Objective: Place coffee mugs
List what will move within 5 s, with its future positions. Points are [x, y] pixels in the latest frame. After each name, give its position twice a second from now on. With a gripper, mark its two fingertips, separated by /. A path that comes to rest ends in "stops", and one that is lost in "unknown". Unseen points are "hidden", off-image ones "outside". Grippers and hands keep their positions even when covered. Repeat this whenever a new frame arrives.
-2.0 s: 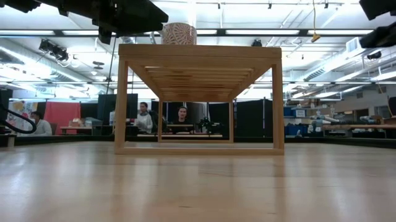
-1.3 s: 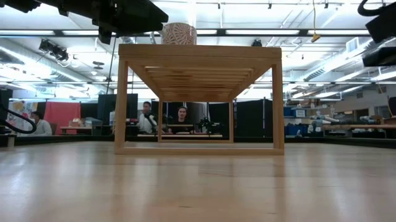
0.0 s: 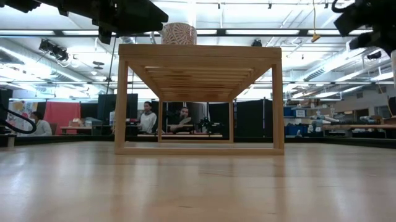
white mug with yellow dots: [395, 73] [374, 15] [299, 2] [271, 9] [241, 18] [236, 23] [233, 22] [231, 21] [229, 21] [228, 22] [226, 23]
robot's left gripper: [164, 26]/[168, 19] [169, 20]/[171, 12] [169, 20]/[171, 12] [169, 20]/[171, 11] [169, 20]/[171, 11] [177, 17]/[180, 8] outside outside [210, 1]/outside [212, 1]/outside [211, 2]/outside
robot's right gripper: outside [379, 15]/[379, 16] outside [275, 8]/[276, 9] [249, 31]/[249, 32] [246, 36]/[246, 37] [246, 33]/[247, 34] [246, 33]/[247, 33] [245, 31]/[245, 31] [244, 30]/[246, 31] [241, 29]/[244, 32]

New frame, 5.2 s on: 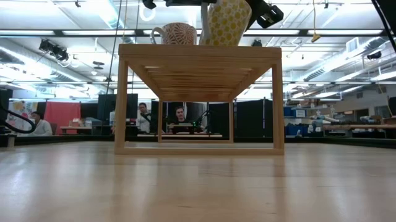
white mug with yellow dots: [225, 24] [209, 20] [194, 22] [194, 21] [194, 20] stops
robot's left gripper: [210, 1]/outside outside outside outside outside outside stops
robot's right gripper: [241, 28]/[245, 31] [244, 19]/[248, 23] [246, 19]/[249, 23] [238, 20]/[240, 24] [224, 16]/[225, 20] [213, 2]/[212, 6] [207, 7]/[205, 10] [200, 7]/[197, 8] [201, 2]/[197, 3] [195, 13]/[192, 13] [195, 12]/[195, 12]

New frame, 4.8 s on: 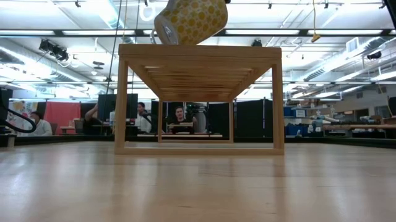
white mug with yellow dots: [192, 18] [193, 17] [191, 14] [192, 15] [193, 17] [196, 19] [203, 20] [204, 20] [205, 20] [208, 14] [212, 14]
robot's right gripper: [194, 11]/[192, 11] [197, 14]/[196, 14] [197, 11]/[197, 11] [197, 8]/[197, 8] [199, 14]/[199, 14] [201, 15]/[200, 15] [207, 19]/[206, 19] [207, 20]/[206, 20] [210, 22]/[209, 22] [210, 8]/[210, 8] [214, 10]/[214, 10]

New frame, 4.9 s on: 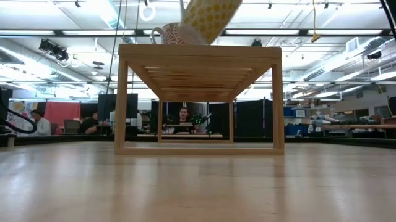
white mug with yellow dots: [210, 12] [219, 19] [219, 19] [218, 19] [218, 19] [217, 19] [215, 19] [207, 17] [196, 18] [191, 17] [186, 17]
robot's left gripper: outside outside outside outside [199, 5]/outside [199, 4]/[201, 1] [198, 3]/outside [186, 5]/[188, 2] [174, 10]/[176, 8] [167, 14]/[169, 11] [163, 14]/[165, 12]
robot's right gripper: [212, 7]/[212, 8] [221, 22]/[221, 23] [220, 24]/[220, 24] [219, 23]/[219, 23] [218, 23]/[218, 23] [218, 23]/[217, 24] [220, 22]/[217, 26] [220, 14]/[218, 18] [225, 15]/[222, 19] stops

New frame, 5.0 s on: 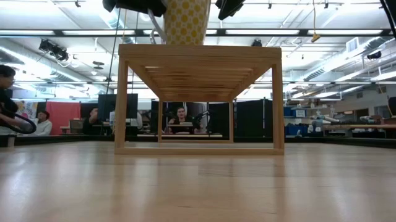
robot's left gripper: [163, 14]/[165, 12] [161, 16]/[163, 13] [160, 18]/[163, 14] [158, 20]/[164, 14] [158, 19]/[163, 12] outside outside outside stops
robot's right gripper: [226, 15]/[223, 19] [226, 15]/[223, 19] [226, 15]/[223, 19] [226, 15]/[223, 19] [233, 13]/[229, 17] [260, 5]/[256, 11] outside outside outside outside outside

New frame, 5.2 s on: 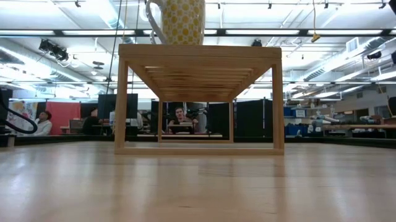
pale green mug: hidden hidden hidden hidden [390, 117] [385, 117] [385, 117] [385, 117] [386, 117] [390, 115] [395, 111]
robot's right gripper: outside outside [392, 106]/[386, 106] [378, 108]/[370, 107] [381, 108]/[358, 105] [368, 106]/[345, 102] [352, 63]/[332, 60] outside/[384, 48] outside/[390, 94] outside/[392, 106] [392, 116]/[391, 116]

